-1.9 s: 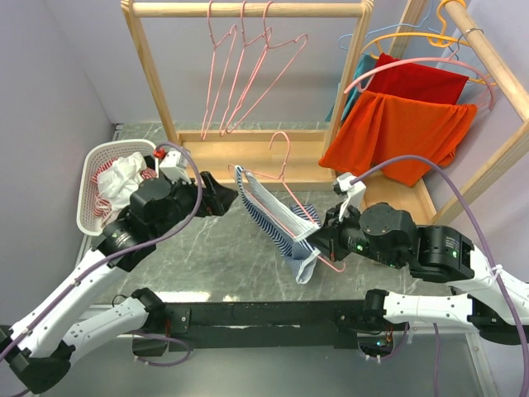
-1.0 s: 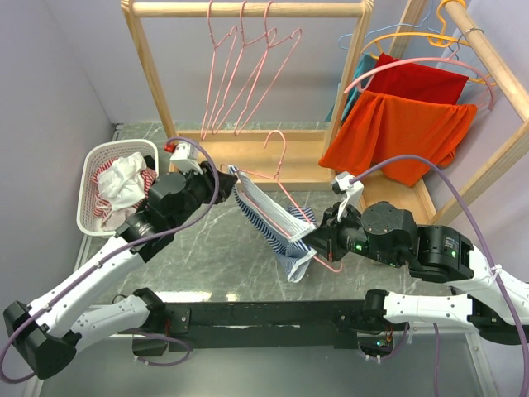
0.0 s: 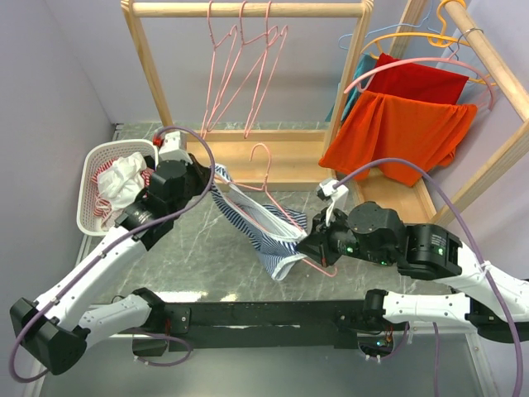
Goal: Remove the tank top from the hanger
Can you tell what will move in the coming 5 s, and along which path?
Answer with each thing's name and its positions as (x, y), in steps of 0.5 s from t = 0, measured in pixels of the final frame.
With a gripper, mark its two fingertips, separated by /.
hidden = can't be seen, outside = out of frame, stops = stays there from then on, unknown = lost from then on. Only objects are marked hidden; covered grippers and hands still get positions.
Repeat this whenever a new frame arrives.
blue and white striped tank top: (263, 226) (265, 234) (267, 243) stops
pink wire hanger: (271, 213) (270, 212) (269, 211) (264, 211) (258, 210) (255, 210) (252, 209) (249, 209) (249, 209) (250, 208) (253, 207)
robot's left gripper: (209, 169)/(209, 169) (211, 180)/(213, 179) (185, 193)/(210, 188) (210, 186)/(233, 189) (236, 180)/(260, 189) (251, 174)/(255, 176) (250, 176)/(250, 176) stops
robot's right gripper: (297, 246)/(297, 246) (300, 245)/(300, 245) (298, 239)/(298, 239) (288, 239)/(288, 239) (284, 237)/(284, 237) (282, 238)/(282, 238) (279, 243)/(293, 233) (296, 228)/(308, 222) (281, 226)/(288, 221) (280, 224)/(282, 223) (288, 216)/(288, 216)

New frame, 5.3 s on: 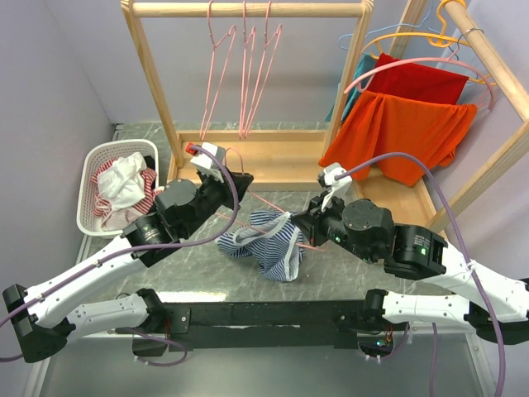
blue and white striped tank top: (267, 244) (267, 246) (266, 248) (266, 247) (266, 247) (266, 247) (266, 248) (266, 247) (270, 248) (276, 252) (279, 259)
pink wire hanger: (255, 207) (256, 209) (256, 211) (256, 211) (256, 211) (256, 211) (256, 211) (256, 211) (249, 210) (235, 207) (239, 208)
robot's left gripper: (251, 175)/(251, 175) (250, 180)/(251, 180) (251, 182)/(252, 182) (251, 182)/(252, 182) (251, 181)/(251, 182) (250, 182)/(251, 182) (250, 182)/(251, 183) (251, 182)/(251, 182) (249, 191)/(249, 191) (221, 178)/(222, 178) (221, 175)/(222, 175)
robot's right gripper: (294, 215)/(294, 215) (285, 212)/(289, 210) (274, 218)/(278, 215) (284, 221)/(287, 218) (284, 223)/(287, 221) (284, 223)/(286, 221) (285, 224)/(288, 222) (289, 220)/(289, 220) (306, 206)/(306, 206) (315, 232)/(315, 232) (299, 227)/(319, 219)

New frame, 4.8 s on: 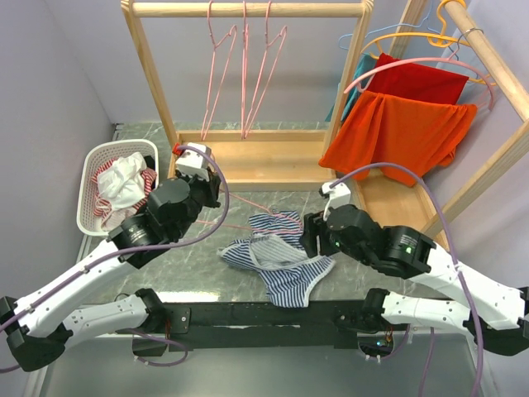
pink wire hanger: (234, 205) (243, 210) (249, 213) (267, 210) (307, 197) (328, 126) (322, 75) (310, 65) (302, 70) (298, 70) (296, 70)
robot's left gripper: (220, 174)/(221, 174) (230, 182)/(231, 182) (234, 178)/(235, 179) (217, 171)/(246, 187) (184, 168)/(218, 174) (210, 186)/(241, 193) (236, 208)/(261, 220) (242, 210)/(266, 223) (244, 216)/(267, 229) (247, 223)/(271, 235) (264, 248)/(285, 262)
robot's right gripper: (301, 239)/(320, 231) (281, 234)/(297, 220) (280, 243)/(280, 243) (292, 249)/(292, 249) (328, 236)/(328, 236) (339, 172)/(339, 172) (328, 117)/(328, 117) (311, 106)/(311, 106) (311, 118)/(311, 118) (306, 121)/(341, 121) (320, 134)/(354, 135)

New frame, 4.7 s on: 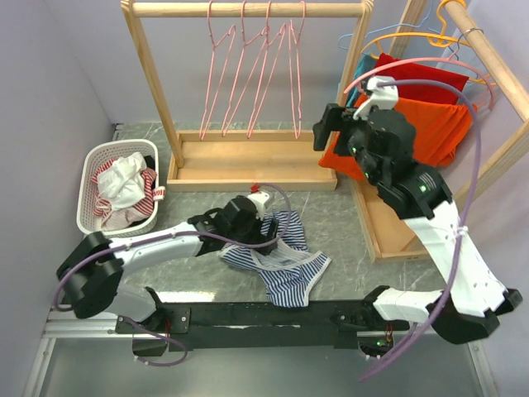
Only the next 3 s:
blue and white striped tank top: (279, 259) (286, 259) (278, 254) (206, 209) (143, 171) (127, 170) (132, 180)
robot's left gripper: (253, 233)/(276, 245) (268, 251)/(288, 264) (277, 255)/(277, 255) (192, 182)/(192, 182) (107, 154)/(108, 154) (107, 155)/(107, 155) (120, 175)/(121, 175)
robot's right gripper: (316, 126)/(350, 126) (321, 135)/(355, 136) (327, 141)/(361, 143) (324, 151)/(356, 153) (320, 153)/(352, 153) (314, 159)/(344, 158) (310, 162)/(340, 161)

